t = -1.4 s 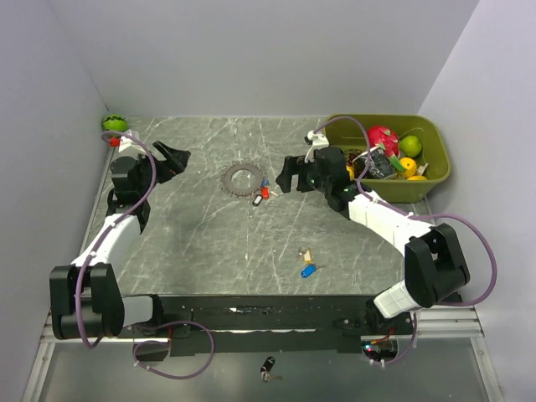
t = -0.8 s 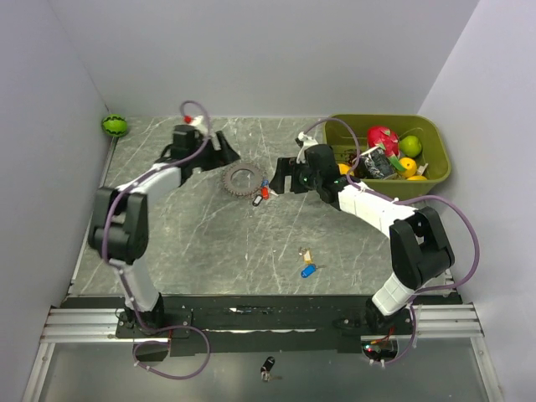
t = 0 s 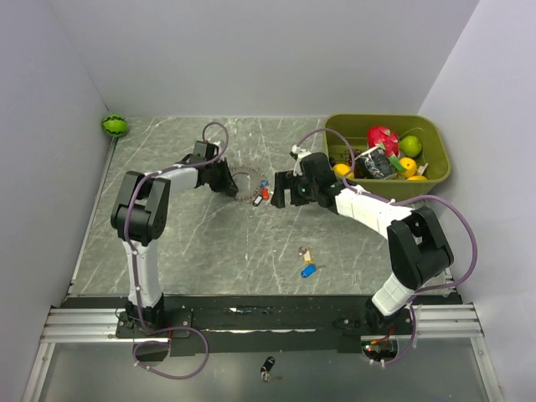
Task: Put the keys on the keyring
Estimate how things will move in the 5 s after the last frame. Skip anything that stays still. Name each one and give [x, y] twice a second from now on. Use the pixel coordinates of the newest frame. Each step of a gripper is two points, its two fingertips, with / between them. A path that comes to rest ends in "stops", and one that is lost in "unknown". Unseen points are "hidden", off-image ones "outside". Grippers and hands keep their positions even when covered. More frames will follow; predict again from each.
large metal keyring with tagged keys: [245, 184] [245, 201] [244, 217] [247, 222] [247, 217] [247, 216] [250, 215] [254, 215] stops
robot's left gripper: [237, 190]/[237, 190] [242, 230]/[245, 229] [211, 219]/[232, 213] [223, 226]/[229, 223] [230, 203]/[232, 202] [220, 205]/[234, 201] [221, 224]/[233, 219] [235, 216]/[244, 212] [233, 211]/[243, 208] [229, 215]/[239, 214] [240, 240]/[247, 238]
robot's right gripper: [272, 202]/[294, 198] [272, 206]/[295, 201] [264, 207]/[286, 201] [263, 215]/[272, 213] [263, 230]/[267, 229] [255, 224]/[268, 221] [260, 211]/[272, 209] [264, 222]/[269, 221] [259, 227]/[264, 227] [258, 220]/[264, 219] [260, 218]/[266, 218]

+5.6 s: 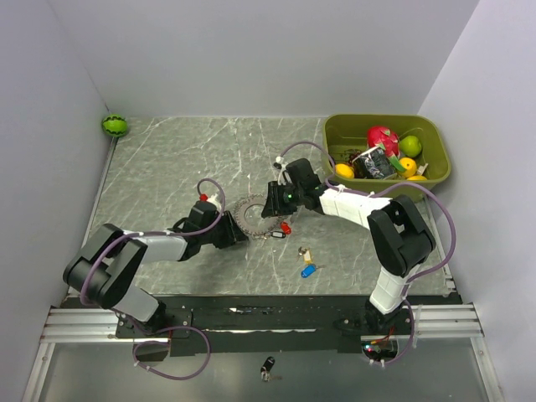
large metal keyring with tagged keys: [256, 216] [256, 215] [256, 214] [256, 212] [255, 209] [259, 207] [260, 217] [260, 228] [262, 228] [262, 223] [260, 218]
robot's left gripper: [242, 240]/[248, 238] [245, 236]/[249, 234] [244, 232]/[248, 230] [246, 227]/[247, 227] [244, 210]/[244, 210] [245, 194]/[245, 194] [259, 204]/[259, 204] [262, 204]/[262, 204] [262, 203]/[262, 203] [258, 190]/[263, 200] [234, 176]/[242, 190]
robot's right gripper: [262, 215]/[268, 214] [262, 215]/[268, 215] [262, 216]/[267, 215] [261, 216]/[267, 216] [258, 213]/[269, 211] [262, 186]/[274, 173] [265, 200]/[265, 187] [263, 204]/[262, 197] [261, 203]/[261, 203] [261, 198]/[261, 198] [262, 190]/[262, 190]

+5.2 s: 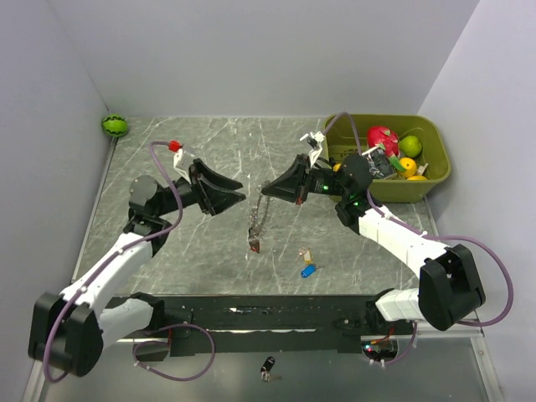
large metal keyring with tagged keys: [259, 216] [259, 214] [260, 213] [258, 211] [252, 208] [252, 212] [263, 227] [259, 230] [256, 227] [257, 236] [260, 236]
robot's left gripper: [241, 185]/[245, 195] [249, 192]/[249, 199] [257, 189]/[257, 194] [260, 191]/[260, 191] [252, 183]/[252, 183] [251, 196]/[251, 196] [258, 209]/[258, 209] [256, 214]/[256, 214] [256, 215]/[256, 215] [258, 219]/[258, 219] [259, 221]/[259, 221]
robot's right gripper: [262, 190]/[262, 190] [261, 191]/[261, 191] [261, 192]/[261, 192] [261, 191]/[261, 191] [268, 197]/[270, 181] [277, 192]/[288, 179] [275, 194]/[286, 184] [278, 206]/[297, 196] [296, 235]/[318, 232] [303, 254]/[319, 253] [305, 261]/[316, 261]

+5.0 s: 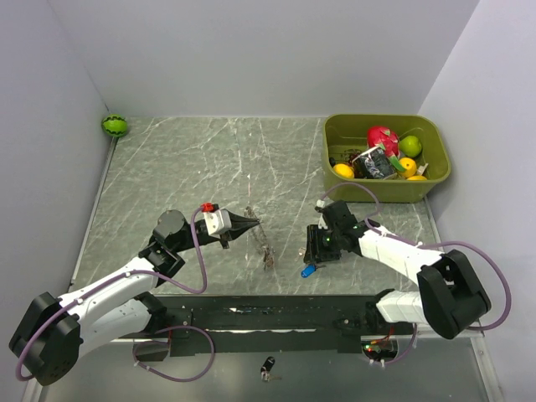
key with blue tag: [309, 271] [308, 271] [307, 273] [307, 273] [305, 272] [304, 265] [303, 255] [295, 246] [292, 249] [294, 253] [295, 242]
robot's left gripper: [259, 221]/[259, 221] [259, 222]/[259, 222] [259, 222]/[259, 222] [259, 222]/[259, 222] [259, 222]/[259, 222] [259, 222]/[259, 222] [258, 223]/[258, 223] [258, 224]/[258, 224] [260, 228]/[260, 228] [262, 233]/[262, 233] [267, 226]/[267, 226]
robot's right gripper: [304, 261]/[316, 261] [306, 263]/[313, 263] [307, 264]/[311, 264] [308, 265]/[309, 265] [308, 267]/[309, 267] [311, 264]/[311, 264] [303, 244]/[303, 244] [292, 236]/[292, 236] [288, 240]/[288, 240] [289, 244]/[289, 244] [292, 228]/[292, 228]

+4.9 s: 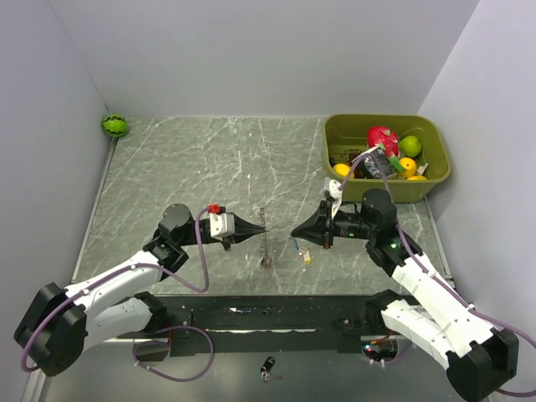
large metal keyring with tagged keys: [265, 238] [273, 228] [269, 241] [270, 228] [273, 228] [273, 236] [271, 229] [273, 230] [275, 236] [273, 232] [270, 233]
key with blue tag: [296, 243] [294, 238] [290, 230] [284, 229] [281, 229] [280, 229] [278, 230] [278, 229] [279, 226] stops
robot's left gripper: [265, 230]/[265, 230] [273, 215]/[273, 215] stops
robot's right gripper: [291, 232]/[291, 232] [290, 226]/[290, 226] [286, 220]/[286, 220] [279, 219]/[279, 219] stops

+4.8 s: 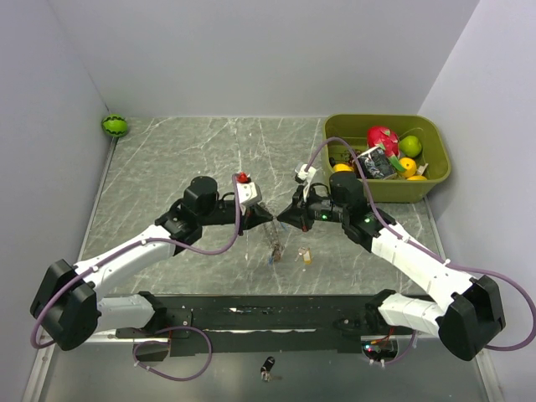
large metal keyring with tagged keys: [271, 232] [269, 234] [270, 230] [273, 235] [272, 242] [271, 237] [271, 232] [272, 236] [271, 243] stops
key with blue tag: [281, 224] [279, 224] [273, 224] [276, 229] [278, 234] [278, 235] [277, 230] [276, 230] [275, 236] stops
robot's left gripper: [273, 218]/[273, 218] [272, 218]/[272, 218] [271, 219]/[271, 219] [272, 224]/[272, 224] [272, 225]/[272, 225] [273, 225]/[273, 225] [273, 222]/[273, 223] [265, 209]/[269, 224] [266, 223]/[267, 236] [270, 233]/[270, 233] [268, 230]/[268, 230]
robot's right gripper: [278, 216]/[278, 216] [277, 217]/[277, 216] [281, 221]/[291, 199] [281, 227]/[280, 216] [277, 229]/[276, 218] [274, 227]/[274, 222] [274, 223]/[274, 223] [275, 220]/[275, 220] [272, 231]/[272, 231] [271, 233]/[271, 233] [268, 234]/[270, 218]

